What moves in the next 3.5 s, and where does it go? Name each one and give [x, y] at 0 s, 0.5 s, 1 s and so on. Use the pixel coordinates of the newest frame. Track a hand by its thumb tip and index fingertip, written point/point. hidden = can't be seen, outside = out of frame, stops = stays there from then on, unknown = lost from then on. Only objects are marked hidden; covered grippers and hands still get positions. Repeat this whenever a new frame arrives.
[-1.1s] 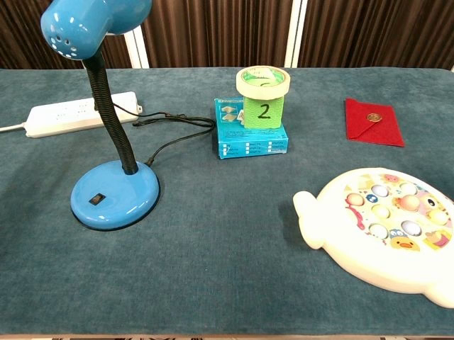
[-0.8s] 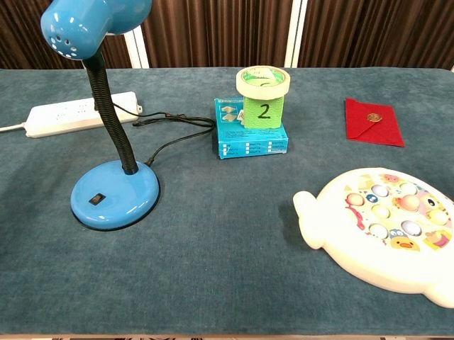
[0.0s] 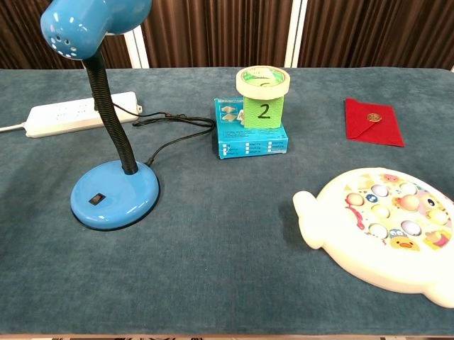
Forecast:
left robot hand: outside outside [2, 215]/[49, 161] [44, 235]/[89, 188] [52, 241]/[96, 195] [55, 244]/[100, 198] [38, 213]/[76, 157] outside

